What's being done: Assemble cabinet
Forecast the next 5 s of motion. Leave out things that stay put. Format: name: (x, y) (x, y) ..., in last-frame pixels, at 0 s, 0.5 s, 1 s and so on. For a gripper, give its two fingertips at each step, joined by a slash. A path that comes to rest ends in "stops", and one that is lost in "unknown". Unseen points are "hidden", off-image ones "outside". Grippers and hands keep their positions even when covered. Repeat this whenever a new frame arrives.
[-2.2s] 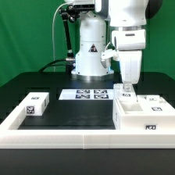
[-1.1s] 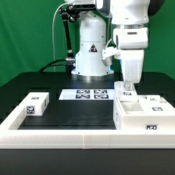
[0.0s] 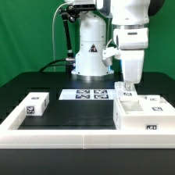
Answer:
white cabinet door with handle: (126, 92) (128, 95) (130, 98) (130, 99) (132, 103) (135, 106) stops
gripper: (129, 88)/(128, 87) (130, 91)/(130, 90) (131, 95)/(131, 94) (131, 95)/(131, 94) (134, 100)/(133, 99) (138, 105)/(137, 104) (138, 105)/(137, 103) (140, 109)/(135, 100) (141, 110)/(134, 98) (133, 86)/(131, 79) (131, 85)/(132, 78)

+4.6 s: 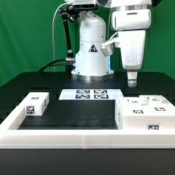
gripper: (132, 85)/(131, 78) (130, 85)/(133, 78) (125, 87)/(142, 81) (119, 93)/(145, 87) (127, 91)/(158, 87) (121, 95)/(153, 92) (126, 99)/(156, 96) (126, 101)/(155, 98) (125, 106)/(155, 103) (122, 109)/(152, 107) (117, 112)/(147, 110)

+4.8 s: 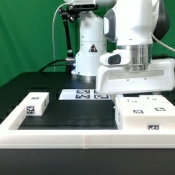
white cabinet body: (147, 113) (147, 113) (147, 113) (147, 113) (146, 113) (145, 113) (146, 108) (145, 108) (143, 107) (143, 103) (142, 102)
white cabinet door with handle: (135, 107) (135, 107) (135, 107) (135, 107) (134, 107) (133, 107) (134, 100) (133, 99) (132, 97) (132, 93) (131, 93)
white cabinet door with handle: (156, 104) (156, 104) (156, 104) (156, 104) (155, 104) (154, 104) (155, 95) (154, 95) (153, 93) (153, 88) (153, 88)
gripper: (121, 110)/(150, 108) (117, 112)/(147, 110) (120, 113)/(150, 111) (120, 114)/(150, 111) (129, 113)/(142, 112) (132, 113)/(139, 112) (132, 104)/(139, 103) (132, 97)/(139, 96) (129, 93)/(137, 93) (129, 88)/(137, 87) (130, 84)/(138, 83)

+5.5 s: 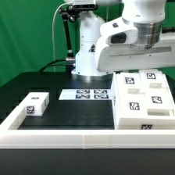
white cabinet body: (143, 103) (144, 97) (141, 98) (138, 98) (136, 91) (135, 90) (132, 92) (131, 93) (131, 94) (133, 96) (133, 97)
white cabinet door with handle: (132, 93) (133, 88) (130, 90) (127, 90) (125, 84) (124, 85) (121, 88) (120, 88) (119, 90) (121, 93) (122, 95)
white cabinet door with handle: (154, 88) (156, 82) (153, 84) (150, 83) (149, 78) (147, 78) (144, 81) (144, 82) (143, 85) (145, 92) (146, 95)
gripper: (130, 83)/(138, 82) (133, 69)/(141, 69) (130, 71)/(138, 71) (128, 69)/(137, 69) (129, 59)/(137, 59) (129, 58)/(137, 58) (125, 61)/(134, 60) (126, 61)/(134, 60) (127, 61)/(135, 60) (121, 62)/(139, 61) (114, 63)/(147, 60)

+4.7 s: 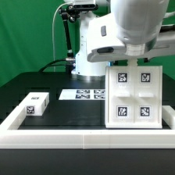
white cabinet body: (133, 97) (133, 97) (135, 99) (136, 100) stops
white cabinet door with handle: (122, 95) (122, 95) (120, 101) (116, 106) (114, 106) stops
white cabinet door with handle: (146, 95) (146, 95) (149, 101) (152, 105) stops
gripper: (118, 63)/(143, 60) (114, 63)/(147, 60) (114, 60)/(148, 56) (115, 57)/(148, 53) (107, 66)/(137, 64) (102, 71)/(132, 69) (100, 71)/(129, 69) (98, 76)/(126, 76) (94, 81)/(122, 80) (95, 83)/(122, 84) (89, 88)/(117, 87)

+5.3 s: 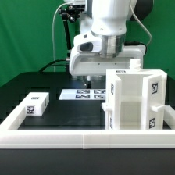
white cabinet top block: (35, 104) (35, 104) (35, 104) (35, 104) (35, 104) (34, 104) (33, 104) (33, 104) (34, 104) (37, 104) (41, 103)
gripper: (90, 88)/(118, 87) (74, 95)/(102, 93) (52, 92)/(79, 90) (50, 92)/(77, 90) (40, 93)/(69, 93) (36, 93)/(64, 93) (26, 97)/(55, 97) (19, 98)/(48, 97) (18, 100)/(47, 99) (24, 101)/(44, 100) (26, 100)/(46, 99)

